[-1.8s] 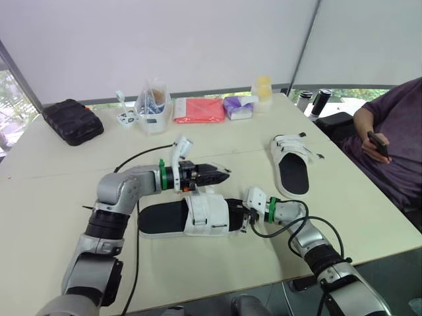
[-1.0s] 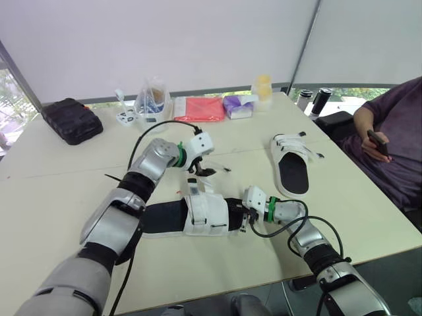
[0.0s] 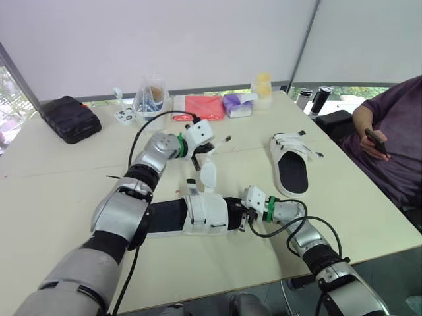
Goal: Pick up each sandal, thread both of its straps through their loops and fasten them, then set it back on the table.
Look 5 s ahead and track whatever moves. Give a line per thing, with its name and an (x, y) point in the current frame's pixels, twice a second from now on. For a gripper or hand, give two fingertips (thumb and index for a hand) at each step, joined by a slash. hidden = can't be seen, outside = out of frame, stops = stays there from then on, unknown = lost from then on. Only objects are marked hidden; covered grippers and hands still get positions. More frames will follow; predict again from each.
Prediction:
left gripper: (215, 147)/(212, 145) (222, 159)/(220, 158) (213, 182)/(212, 191) (190, 150)/(196, 174) (207, 190)/(205, 196) (225, 231)/(215, 217) (244, 241)/(228, 221) (244, 229)/(235, 220) (238, 213)/(234, 212) (232, 196)/(227, 197) (230, 192)/(225, 194)
hand on the left: (386, 139)/(389, 157) (387, 139)/(390, 157) (388, 142)/(390, 159) (390, 149)/(388, 160) (386, 148)/(385, 158) (382, 148)/(383, 156) (378, 146)/(384, 158) stops
hand on the right: outside outside outside outside outside (400, 144)/(378, 151) (392, 146)/(386, 151) (392, 144)/(387, 149) stops

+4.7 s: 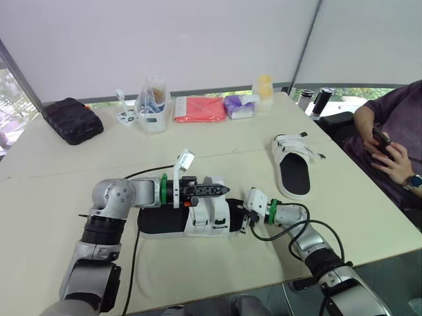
black smartphone: (383, 142) (383, 142) (383, 142) (383, 143) (384, 143) (385, 143) (386, 144) (392, 146) (398, 147) stops
left gripper: (230, 190)/(225, 192) (230, 194)/(225, 195) (230, 198)/(225, 199) (229, 199)/(224, 200) (225, 190)/(221, 192) (227, 193)/(222, 194) (229, 194)/(224, 196) (228, 195)/(223, 197) (229, 195)/(223, 197) (231, 206)/(226, 207) (230, 199)/(225, 201)
hand on the left: (378, 144)/(385, 156) (379, 144)/(385, 156) (379, 144)/(385, 156) (379, 144)/(385, 156) (380, 144)/(386, 156) (380, 144)/(387, 157) (381, 145)/(389, 158) (388, 147)/(394, 160) (393, 148)/(400, 162) stops
hand on the right: (392, 143)/(386, 147) (392, 143)/(387, 147) (392, 144)/(387, 147) (392, 144)/(387, 147) (393, 143)/(389, 147) (394, 144)/(391, 148) (395, 145)/(393, 149) (402, 147)/(398, 151) (409, 148)/(404, 152) stops

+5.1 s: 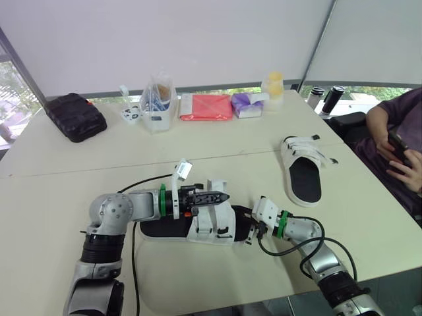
left gripper: (229, 197)/(224, 199) (229, 201)/(224, 202) (229, 205)/(224, 205) (229, 206)/(221, 202) (229, 207)/(219, 201) (231, 210)/(223, 207) (233, 214)/(228, 213) (228, 212)/(224, 213) (226, 217)/(221, 218) stops

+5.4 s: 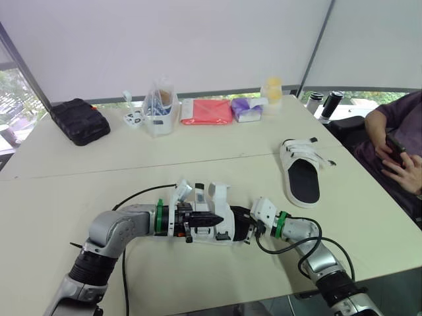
black smartphone: (396, 149) (395, 150) (395, 150) (395, 150) (394, 150) (393, 150) (393, 150) (391, 150) (388, 152) stops
left gripper: (224, 219)/(220, 219) (223, 223)/(219, 223) (225, 226)/(220, 226) (228, 230)/(223, 228) (229, 227)/(222, 223) (229, 222)/(222, 217) (228, 229)/(221, 222) (220, 246)/(209, 227) (212, 269)/(202, 245) (227, 265)/(218, 249) (230, 252)/(226, 249)
hand on the left: (392, 151)/(396, 163) (391, 152)/(396, 164) (391, 152)/(396, 165) (390, 152)/(395, 165) (389, 152)/(395, 165) (389, 152)/(394, 165) (389, 152)/(393, 164) (387, 153)/(392, 166) (385, 154)/(390, 168) stops
hand on the right: (410, 155)/(402, 153) (411, 156)/(401, 154) (411, 157)/(400, 155) (410, 156)/(400, 155) (408, 156)/(399, 155) (407, 155)/(398, 155) (406, 155)/(397, 154) (404, 157)/(396, 155) (402, 159)/(394, 157) (400, 157)/(392, 156) (397, 155)/(390, 156)

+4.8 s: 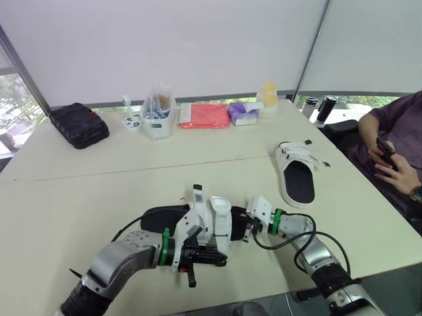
black smartphone: (386, 152) (384, 152) (382, 149) (380, 151) (379, 154) (384, 156) (386, 156) (386, 156) (384, 155) (387, 151) (404, 148)
left gripper: (228, 259)/(224, 255) (234, 243)/(230, 239) (233, 207)/(228, 207) (233, 191)/(224, 187) (234, 184)/(222, 176) (234, 190)/(229, 186) (228, 189)/(226, 186) (227, 193)/(225, 189) (226, 200)/(221, 191) (219, 206)/(210, 195) (210, 207)/(203, 203)
right gripper: (231, 216)/(233, 222) (230, 214)/(231, 220) (229, 213)/(231, 219) (229, 213)/(231, 219) (229, 213)/(231, 219) (229, 213)/(231, 219) (229, 213)/(231, 219) (229, 213)/(230, 219) (227, 213)/(229, 218) (234, 214)/(235, 219) (252, 214)/(254, 218)
hand on the left: (383, 153)/(389, 167) (380, 153)/(386, 166) (379, 153)/(385, 165) (379, 151)/(378, 161) (380, 149)/(373, 158) (384, 148)/(376, 160) (385, 147)/(378, 160) (386, 148)/(379, 160) (384, 147)/(377, 159) (387, 146)/(382, 158) (404, 149)/(401, 160)
hand on the right: (398, 155)/(392, 156) (395, 155)/(388, 155) (399, 155)/(385, 157) (400, 155)/(381, 159) (399, 156)/(379, 161) (398, 161)/(381, 161) (397, 161)/(381, 161) (396, 162)/(382, 162) (394, 163)/(381, 161) (390, 160)/(377, 159) outside

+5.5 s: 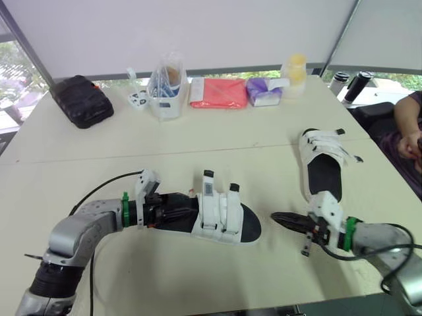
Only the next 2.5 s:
white sandal with black insole: (205, 215) (208, 201) (211, 187) (212, 171) (211, 154) (203, 151)
black smartphone: (421, 145) (420, 145) (420, 146) (419, 146) (418, 146) (411, 144)
left gripper: (200, 209)/(197, 212) (210, 194)/(206, 197) (219, 179)/(214, 182) (222, 161)/(218, 163) (217, 137)/(214, 139) (200, 136)/(196, 136)
right gripper: (270, 215)/(272, 217) (275, 216)/(277, 218) (280, 216)/(281, 218) (281, 215)/(282, 217) (275, 214)/(277, 216) (272, 213)/(273, 215)
hand on the left: (420, 151)/(421, 163) (420, 153)/(421, 163) (420, 154)/(421, 164) (419, 155)/(421, 164) (416, 154)/(421, 163) (406, 150)/(412, 159)

